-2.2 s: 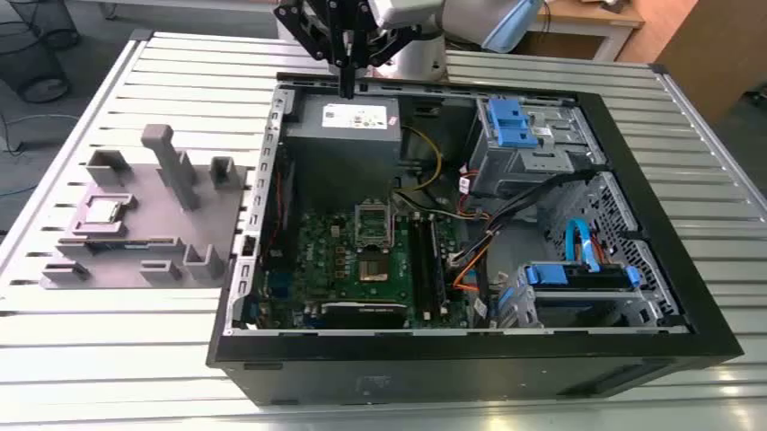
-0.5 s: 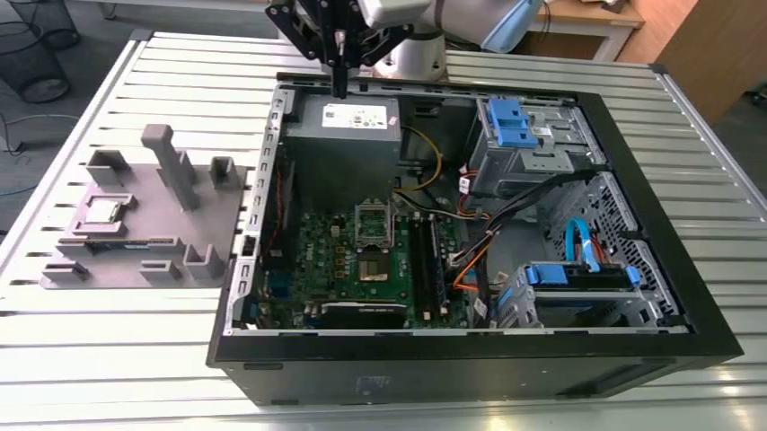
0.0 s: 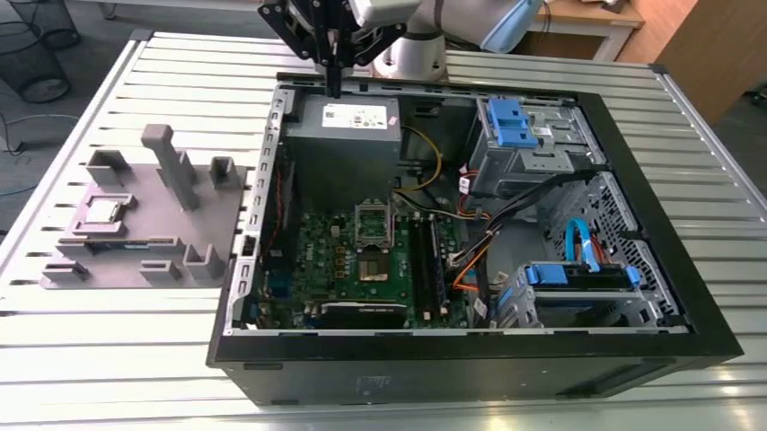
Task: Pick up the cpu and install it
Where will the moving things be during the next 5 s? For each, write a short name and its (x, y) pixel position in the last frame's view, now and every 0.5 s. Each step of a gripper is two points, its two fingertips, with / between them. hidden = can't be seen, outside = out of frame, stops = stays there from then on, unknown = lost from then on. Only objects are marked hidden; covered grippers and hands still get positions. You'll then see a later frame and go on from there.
gripper: (335, 95)/(334, 95) (329, 95)/(328, 95) (323, 94)/(323, 94) (320, 94)/(319, 94) (317, 94)/(317, 94) (316, 94)/(316, 94) (314, 94)/(314, 94) (314, 94)/(313, 94) (310, 94)/(310, 94) (306, 94)/(306, 94) (302, 94)/(301, 94)

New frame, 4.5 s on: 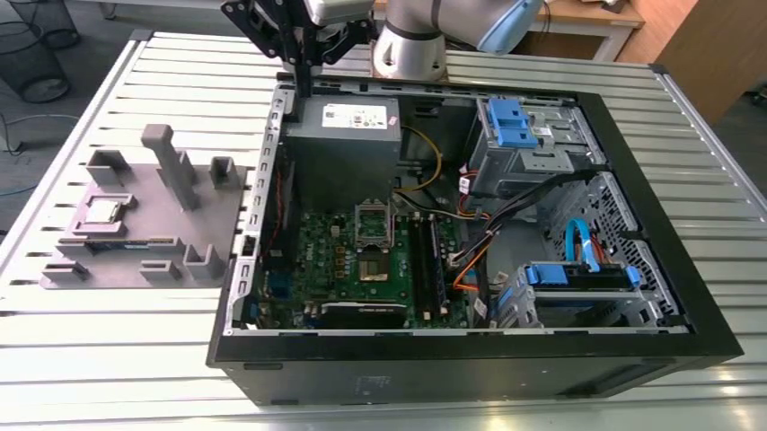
gripper: (306, 94)/(306, 94) (302, 94)/(301, 94) (300, 94)/(299, 94) (300, 94)/(299, 94) (299, 94)/(298, 94) (295, 94)/(294, 94) (289, 94)/(288, 94) (285, 94)/(284, 94) stops

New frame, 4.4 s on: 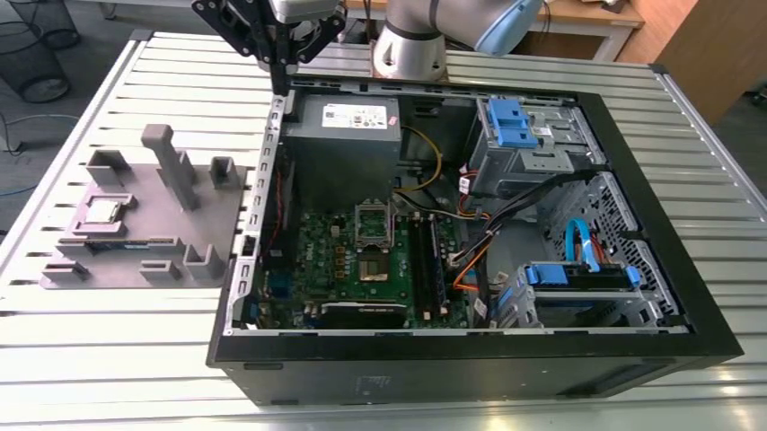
gripper: (284, 94)/(283, 94) (282, 94)/(281, 93) (277, 93)/(276, 93) (271, 93)/(270, 93) (263, 94)/(263, 93) (254, 94)/(253, 94) (242, 94)/(242, 94) (230, 94)/(230, 94) (218, 95)/(218, 95) (208, 95)/(207, 95) (198, 95)/(198, 95)

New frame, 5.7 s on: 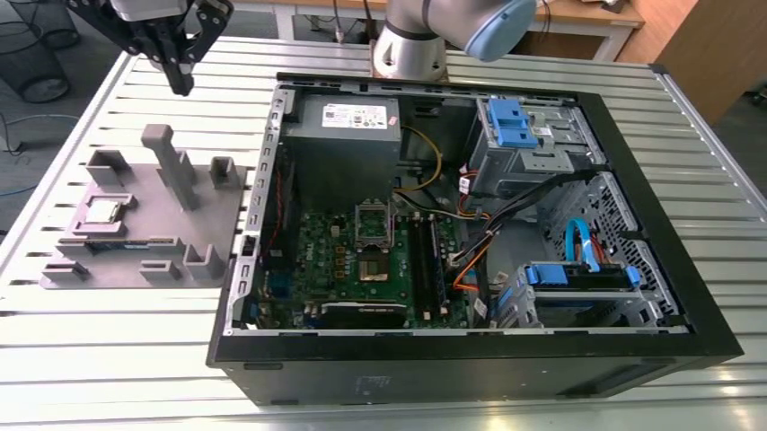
gripper: (186, 95)/(186, 95) (180, 95)/(180, 95) (175, 95)/(174, 95) (169, 97)/(169, 97) (162, 99)/(161, 99) (152, 101)/(152, 101) (142, 103)/(142, 103) (133, 105)/(133, 105) (125, 108)/(124, 108) (116, 112)/(116, 111) (108, 115)/(108, 115)

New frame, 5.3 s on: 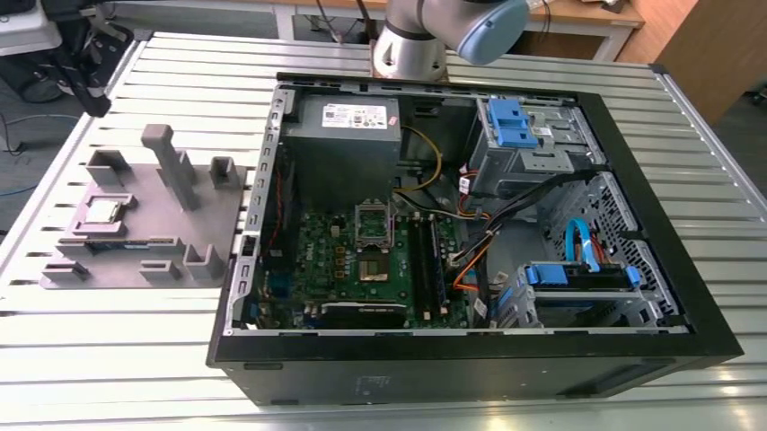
gripper: (103, 118)/(103, 118) (95, 122)/(95, 122) (88, 127)/(87, 127) (83, 132)/(82, 132) (82, 133)/(81, 133) (81, 134)/(81, 134) (81, 138)/(80, 138) (80, 143)/(79, 143) (80, 150)/(79, 149) (79, 155)/(78, 155) (77, 161)/(77, 161)

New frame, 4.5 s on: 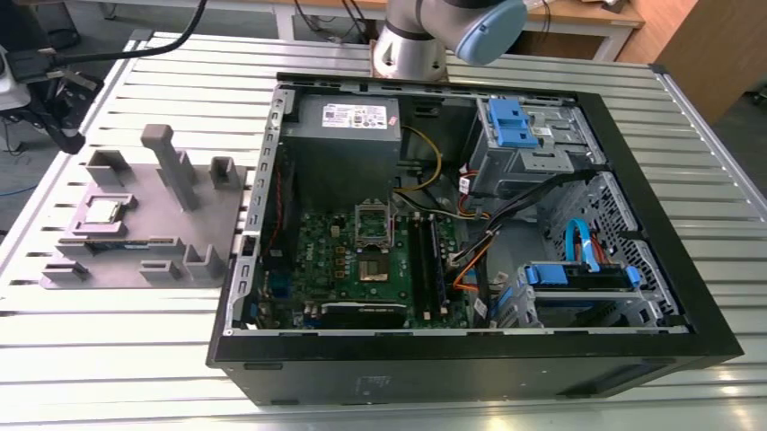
gripper: (79, 155)/(78, 155) (77, 161)/(77, 161) (77, 165)/(76, 165) (76, 170)/(75, 170) (76, 174)/(76, 174) (78, 178)/(77, 178) (78, 178)/(78, 178) (78, 178)/(78, 178) (78, 180)/(77, 180) (79, 184)/(78, 184) (80, 190)/(79, 190)

